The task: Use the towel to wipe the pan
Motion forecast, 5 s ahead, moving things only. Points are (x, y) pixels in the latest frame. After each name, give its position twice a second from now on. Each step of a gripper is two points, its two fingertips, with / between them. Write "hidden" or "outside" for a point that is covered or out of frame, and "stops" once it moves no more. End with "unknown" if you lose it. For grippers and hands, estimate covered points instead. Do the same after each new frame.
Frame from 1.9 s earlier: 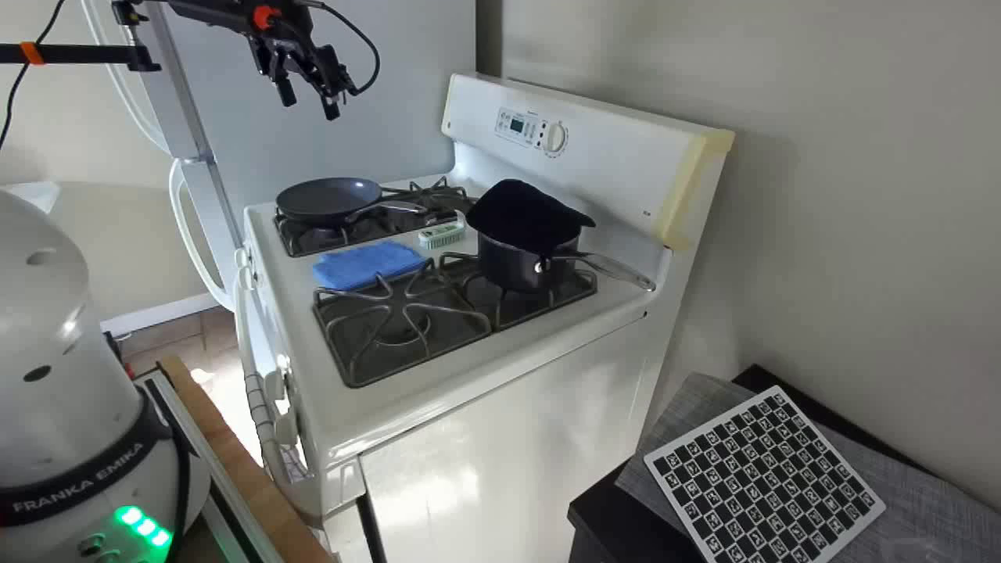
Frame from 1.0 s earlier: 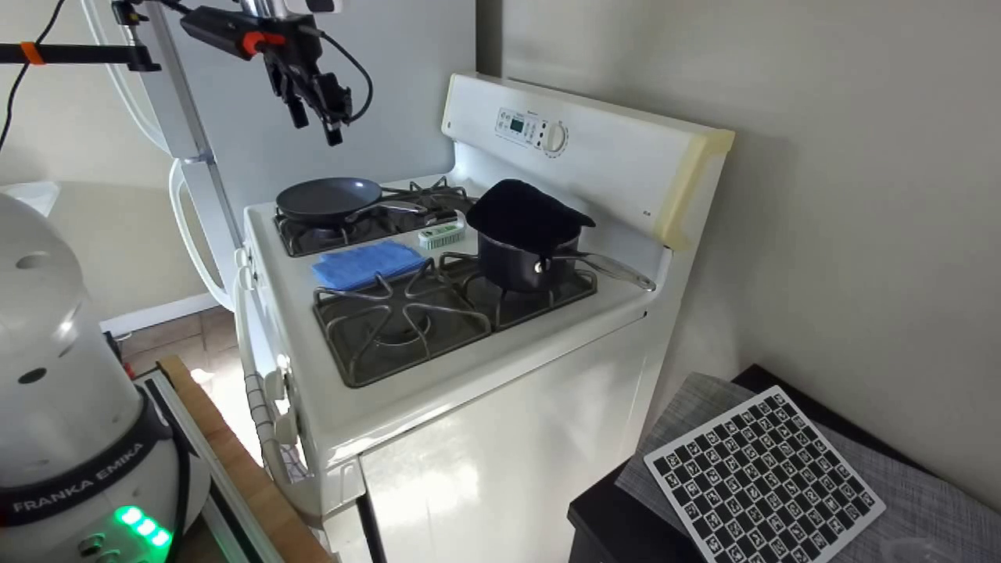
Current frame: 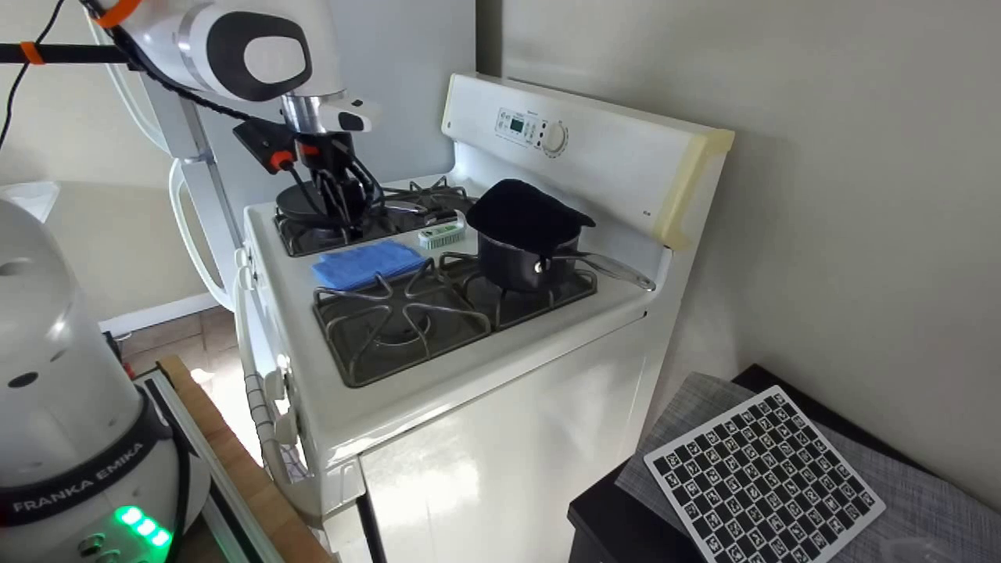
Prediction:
blue towel: (368, 264) (368, 264) (368, 264) (367, 264) (360, 261) (353, 259) (346, 244) (342, 195) (336, 155) (325, 169) (314, 183)
gripper: (357, 238)/(335, 217) (372, 256)/(345, 238) (383, 261)/(353, 246) (387, 266)/(352, 254) (384, 271)/(357, 264) (370, 270)/(366, 269) (348, 258)/(348, 258) (339, 210)/(339, 210) (348, 158)/(348, 158) (338, 169)/(338, 169) (320, 190)/(320, 190)

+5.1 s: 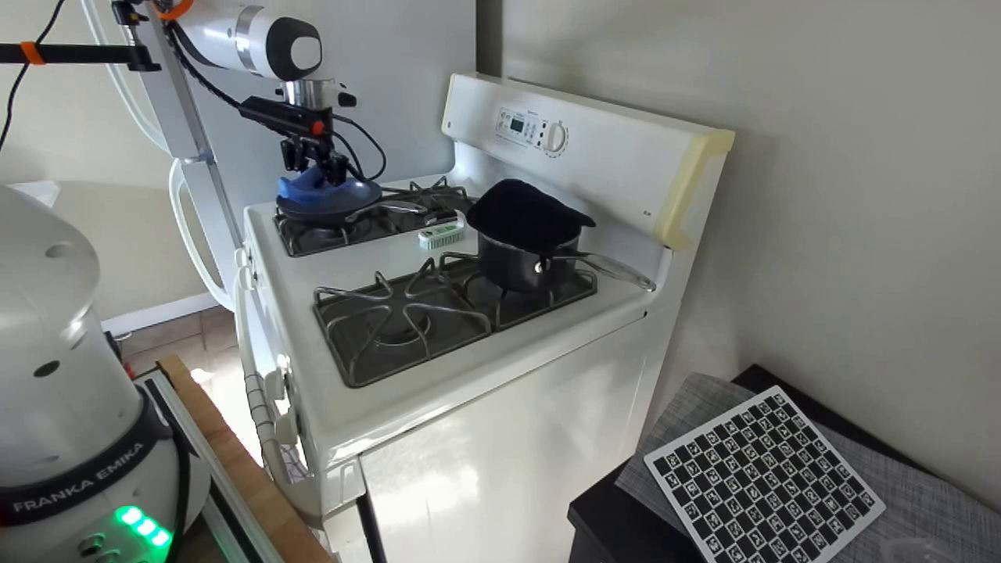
gripper: (319, 193)/(319, 193) (317, 201)/(317, 201) (319, 201)/(316, 200) (335, 202)/(310, 194) (333, 202)/(327, 201) (331, 206)/(331, 206) (328, 216)/(328, 216) (326, 211)/(326, 211) (336, 202)/(336, 202) (342, 198)/(342, 198) (329, 205)/(329, 205)

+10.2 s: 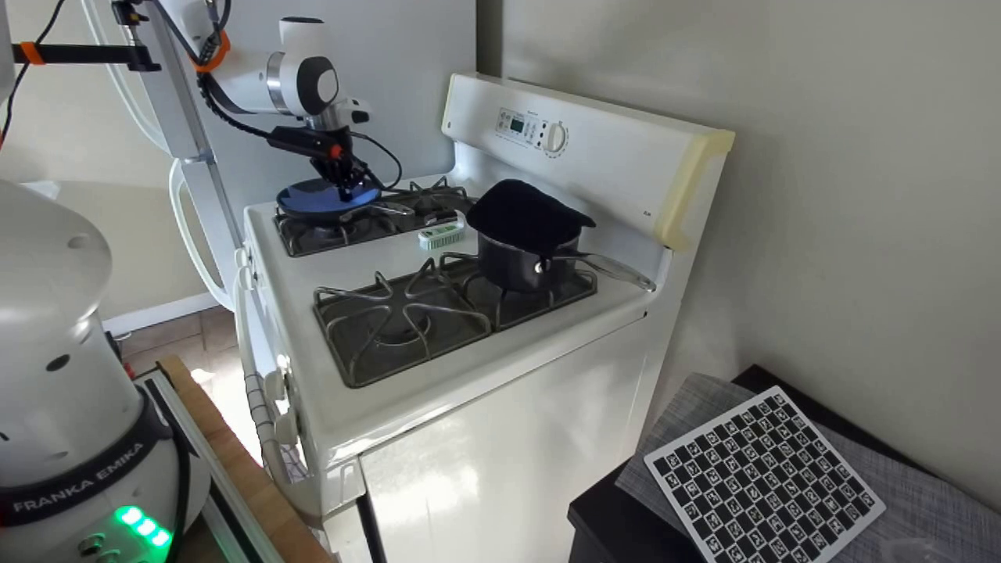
blue towel: (330, 197) (329, 200) (328, 200) (328, 200) (328, 200) (328, 199) (330, 194) (324, 172) (315, 155) (320, 174) (335, 211)
gripper: (348, 200)/(348, 200) (345, 205)/(345, 205) (346, 205)/(335, 203) (352, 207)/(321, 202) (354, 211)/(321, 206) (352, 213)/(329, 210) (344, 208)/(343, 208) (338, 176)/(338, 176) (323, 156)/(323, 156) (331, 182)/(331, 182) (347, 225)/(347, 225)

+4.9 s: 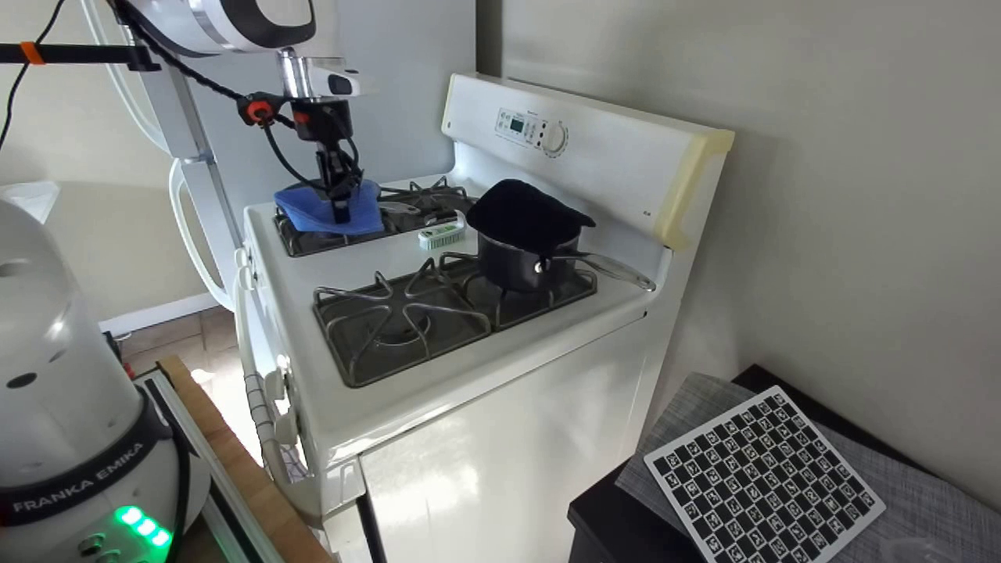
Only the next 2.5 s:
blue towel: (332, 208) (349, 229) (357, 243) (355, 256) (353, 264) (352, 264)
gripper: (344, 221)/(344, 221) (361, 242)/(361, 242) (369, 251)/(369, 251) (368, 262)/(364, 257) (367, 257)/(351, 240) (355, 220)/(334, 205)

